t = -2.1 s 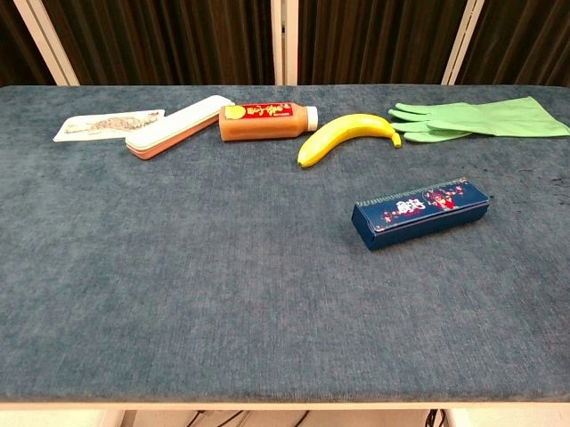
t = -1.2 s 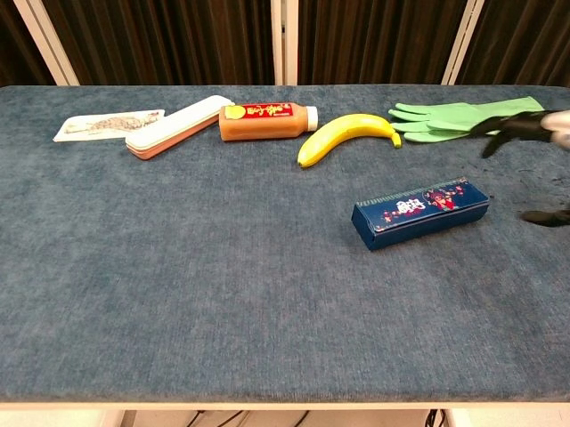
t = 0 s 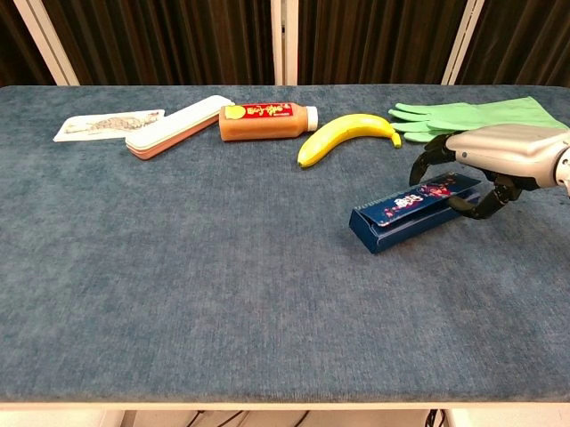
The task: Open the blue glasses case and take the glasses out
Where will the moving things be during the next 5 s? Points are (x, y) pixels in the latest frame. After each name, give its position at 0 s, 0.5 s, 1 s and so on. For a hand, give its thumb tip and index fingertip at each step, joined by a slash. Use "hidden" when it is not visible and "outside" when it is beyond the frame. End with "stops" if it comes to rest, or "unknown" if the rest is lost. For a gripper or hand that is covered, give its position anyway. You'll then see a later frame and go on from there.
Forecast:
blue glasses case: (416, 213) (425, 215) (411, 219) (404, 219) (373, 213) (353, 212) (352, 213) (371, 219) (419, 231) stops
wire-rimmed glasses: hidden (431, 226) (428, 228) (424, 225) (402, 212) (376, 200) (375, 201) (383, 202) (403, 205) stops
right robot hand: (448, 202)/(411, 184) (442, 179)/(413, 159) (418, 193)/(371, 137) (454, 244)/(392, 157) (427, 199)/(377, 122) (400, 187)/(356, 134) (407, 222)/(374, 199) (433, 245)/(406, 226) (483, 211)/(462, 199) (441, 184)/(418, 166) (417, 190)/(396, 170)

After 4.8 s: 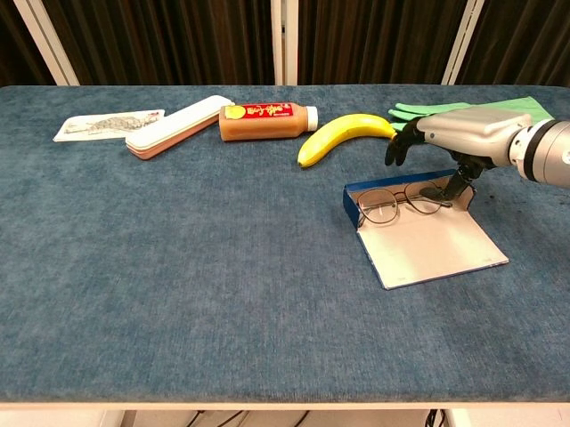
blue glasses case: (421, 228) (421, 228) (423, 225) (409, 201) (390, 181) (379, 176) (370, 189) stops
wire-rimmed glasses: (403, 203) (403, 203) (401, 201) (386, 177) (378, 169) (387, 220) (386, 227) (386, 227) (386, 227) (386, 221) (329, 210)
right robot hand: (420, 191)/(398, 165) (412, 188)/(394, 177) (407, 184)/(391, 175) (390, 159)/(377, 150) (377, 139)/(365, 129) (373, 136)/(362, 125) (374, 165)/(354, 101) (392, 213)/(375, 195) (391, 221)/(379, 211) (386, 215)/(382, 213) (332, 201)/(326, 198)

